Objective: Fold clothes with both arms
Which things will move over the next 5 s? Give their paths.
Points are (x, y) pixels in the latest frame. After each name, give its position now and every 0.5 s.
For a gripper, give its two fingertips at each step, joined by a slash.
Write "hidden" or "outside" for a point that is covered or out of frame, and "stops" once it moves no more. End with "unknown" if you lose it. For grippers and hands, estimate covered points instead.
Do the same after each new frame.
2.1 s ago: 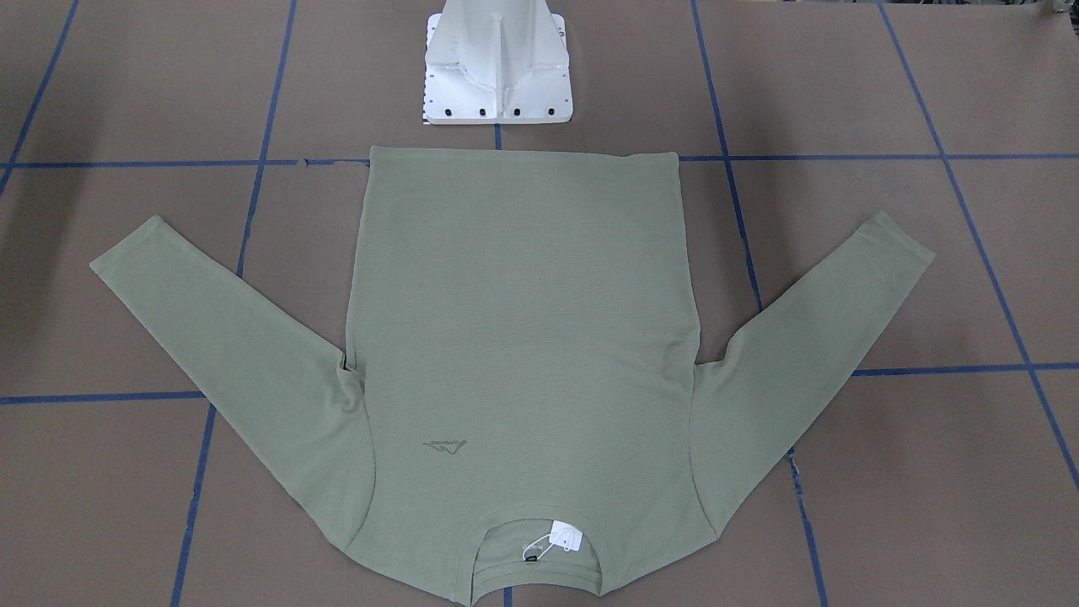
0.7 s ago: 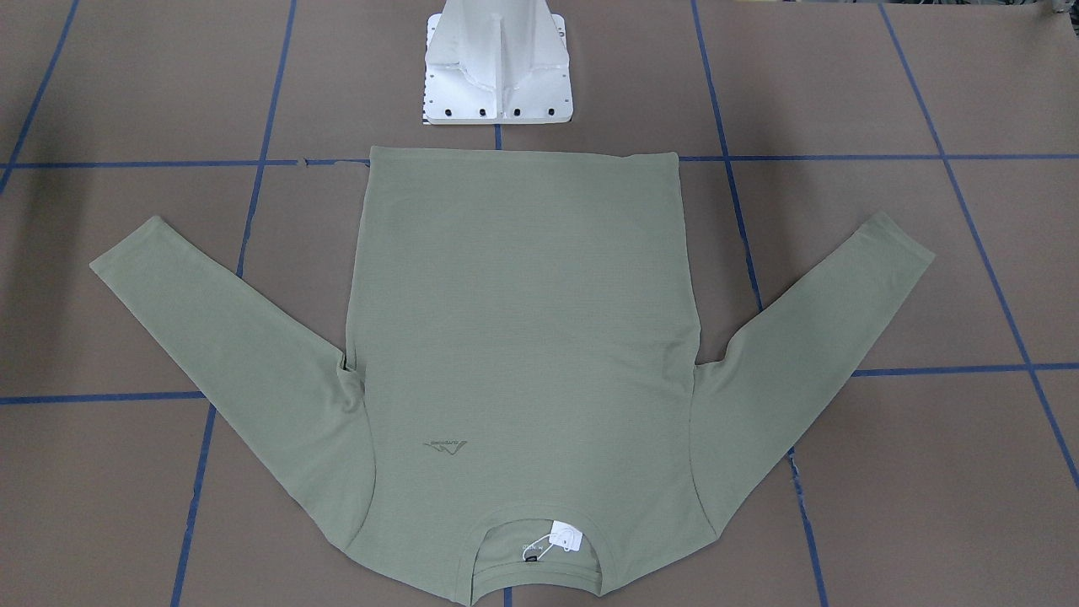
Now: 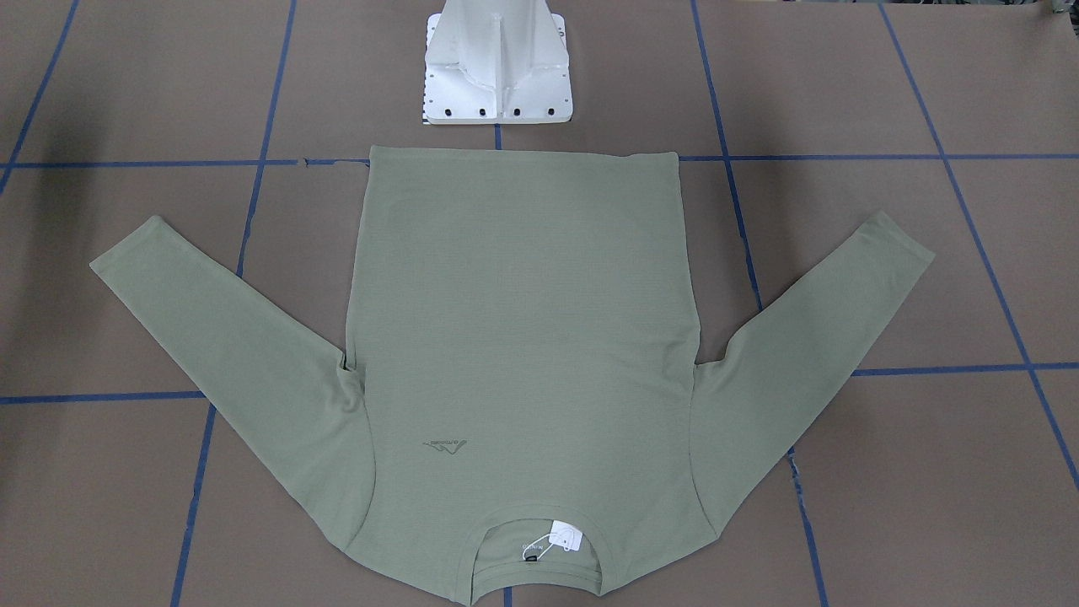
robot's right gripper: outside (77, 286)/(21, 290) (126, 282)/(78, 285) (117, 273)/(75, 275) (120, 268)/(79, 270) (123, 268)/(85, 269) (126, 267)/(89, 269) (122, 269)/(100, 270) (118, 266)/(117, 266) (157, 244)/(156, 244) (291, 261)/(290, 261)

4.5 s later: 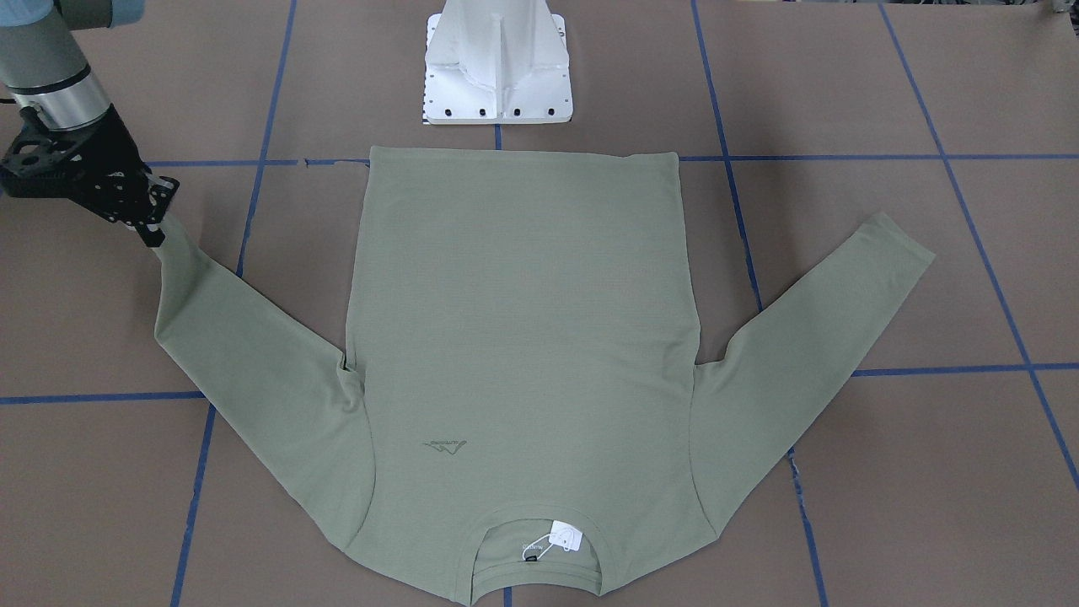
green long-sleeved shirt: (524, 376) (534, 377) (544, 378) (556, 378) stops
robot's left gripper: outside outside outside outside outside outside outside outside (1054, 218)/(989, 193) (971, 222)/(915, 199) (914, 224)/(864, 203)
robot's right gripper: (159, 245)/(158, 245) (295, 261)/(294, 261) (470, 325)/(469, 324) (617, 373)/(616, 372) (683, 365)/(682, 365) (700, 374)/(685, 371) (685, 402)/(613, 388) (463, 404)/(371, 403) (180, 357)/(88, 369) (87, 280)/(1, 290) (79, 272)/outside

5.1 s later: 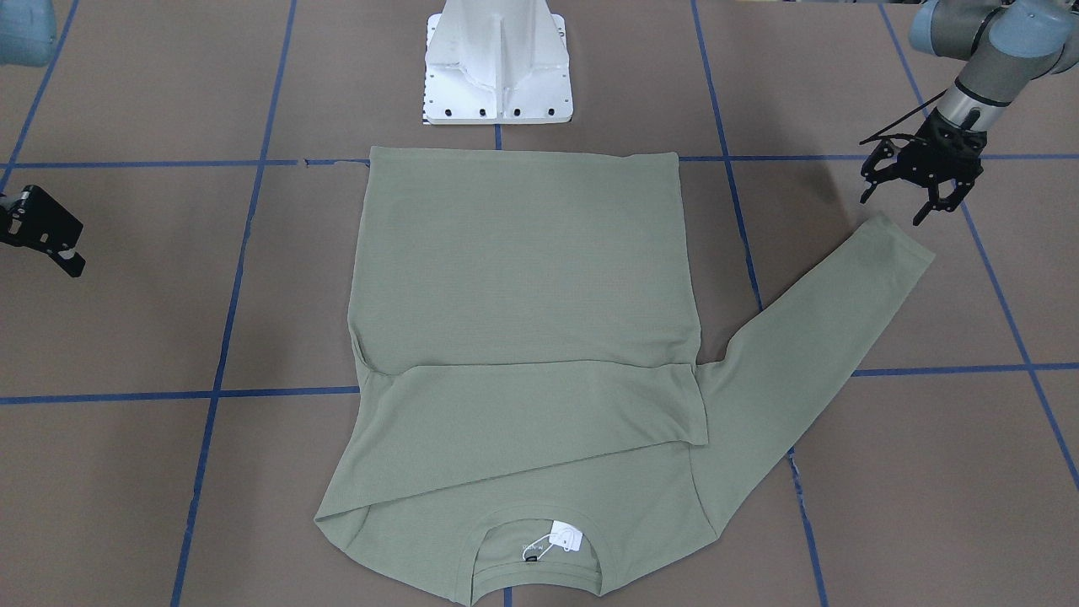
green long-sleeved shirt: (561, 376) (561, 376) (561, 376) (560, 377) (553, 380) (546, 383) (537, 384) (530, 382) stops
robot's left gripper: (911, 224)/(862, 203) (895, 225)/(866, 213) (886, 224)/(871, 217) (875, 222)/(874, 222) (863, 248)/(862, 247) (815, 327)/(814, 326) (695, 391)/(693, 391) (491, 404)/(490, 404) (399, 360)/(398, 360) (380, 359)/(356, 349) (497, 398)/(435, 368)
robot's right gripper: (79, 272)/outside (78, 272)/outside (78, 273)/outside (79, 273)/outside (73, 272)/outside (4, 265)/outside outside outside outside outside outside

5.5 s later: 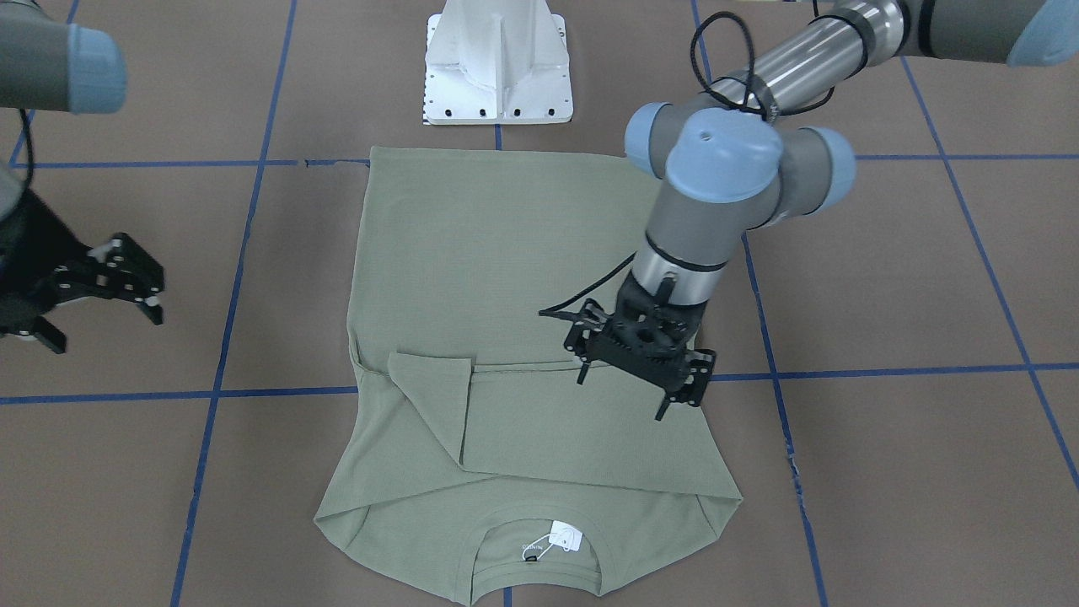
robot's left gripper: (651, 414)/(581, 380) (791, 408)/(717, 368) (827, 405)/(755, 363) (830, 404)/(758, 362) (831, 403)/(759, 362) (831, 403)/(759, 362) (832, 403)/(759, 362) (832, 403)/(759, 363) (830, 403)/(758, 362) (826, 399)/(753, 360) (827, 394)/(755, 354)
robot's right gripper: (151, 319)/(62, 346) (357, 364)/(283, 380) (464, 365)/(398, 376) (493, 368)/(437, 375) (489, 370)/(454, 375) (481, 370)/(456, 374) (474, 370)/(457, 372) (467, 370)/(464, 371) (428, 404)/(427, 405) (353, 450)/(351, 451) (346, 461)/(324, 467)

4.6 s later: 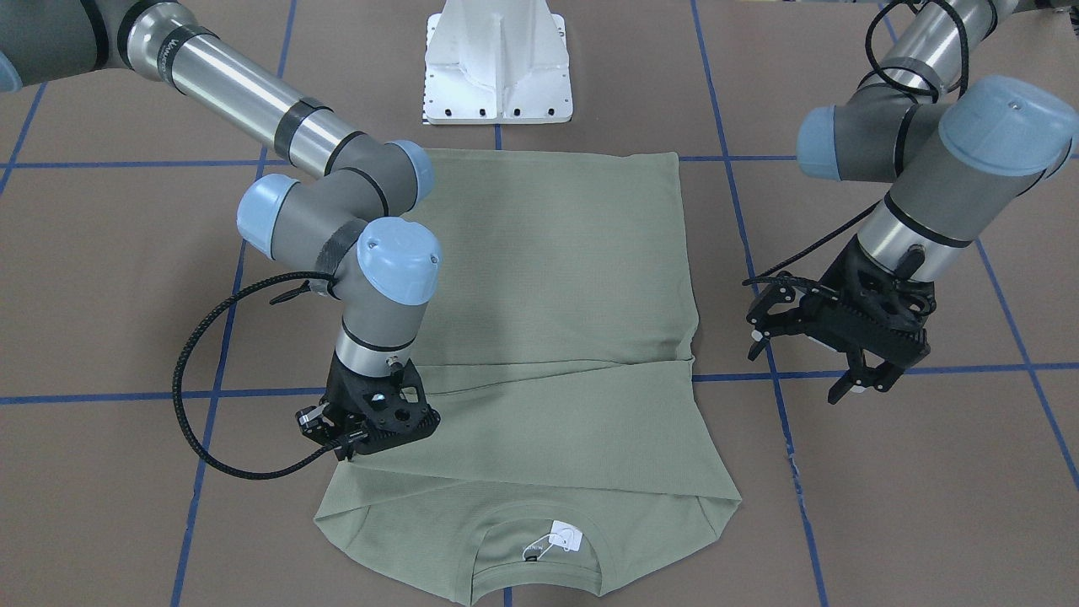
robot's left gripper: (827, 397)/(754, 357) (828, 392)/(755, 353) (822, 341)/(753, 310) (751, 235)/(695, 214) (703, 196)/(661, 186) (681, 175)/(650, 171) (689, 167)/(658, 164) (681, 165)/(655, 162) (669, 165)/(656, 163) (654, 156)/(653, 156) (641, 137)/(640, 136)
robot's right gripper: (344, 454)/(342, 454) (360, 459)/(324, 470) (410, 378)/(341, 392) (385, 239)/(324, 246) (380, 154)/(331, 154) (386, 133)/(338, 133) (385, 133)/(336, 133) (384, 134)/(335, 134) (384, 135)/(335, 134) (384, 135)/(340, 133) (377, 142)/(345, 133)

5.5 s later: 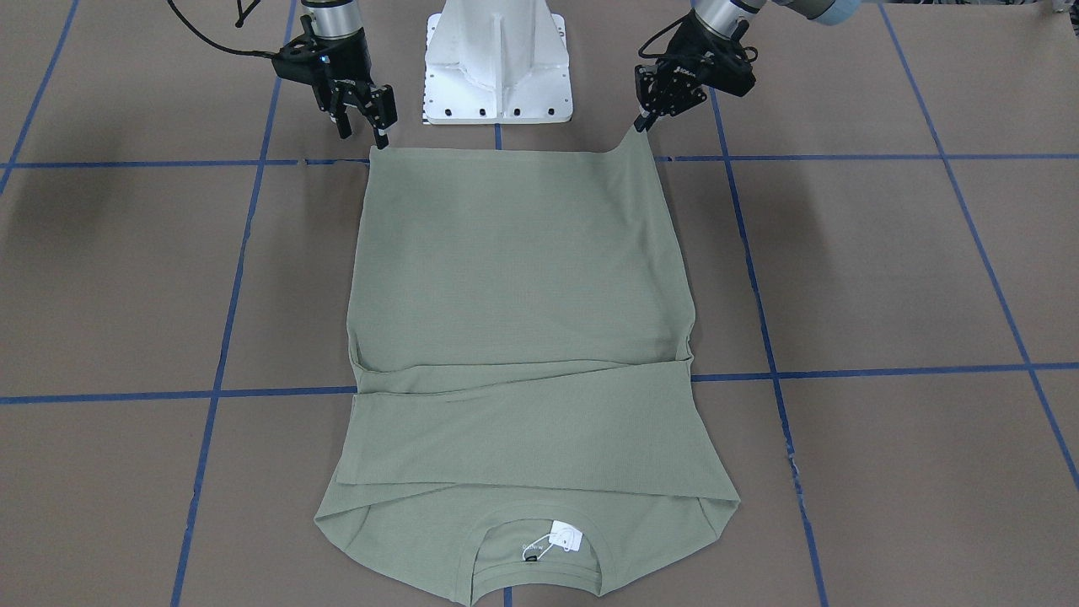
green long-sleeved shirt: (524, 379) (524, 379) (523, 378) (519, 349) (509, 266) (516, 291) (523, 316) (529, 338) stops
robot's left gripper: (638, 131)/(637, 131) (638, 131)/(637, 131) (637, 129)/(636, 129) (633, 69)/(632, 68) outside (633, 100)/(631, 99) (679, 201)/(677, 201) (702, 313)/(701, 313) (718, 375)/(716, 375) (719, 385)/(717, 385) (722, 380)/(702, 379)
robot's right gripper: (389, 153)/(355, 143) (389, 158)/(363, 150) (378, 158)/(376, 158) (352, 110)/(350, 109) (324, 44)/(322, 44) (357, 124)/(355, 124) (365, 214)/(363, 214) (356, 310)/(354, 309) (353, 396)/(351, 395) (335, 414)/(333, 414) (350, 412)/(330, 408)

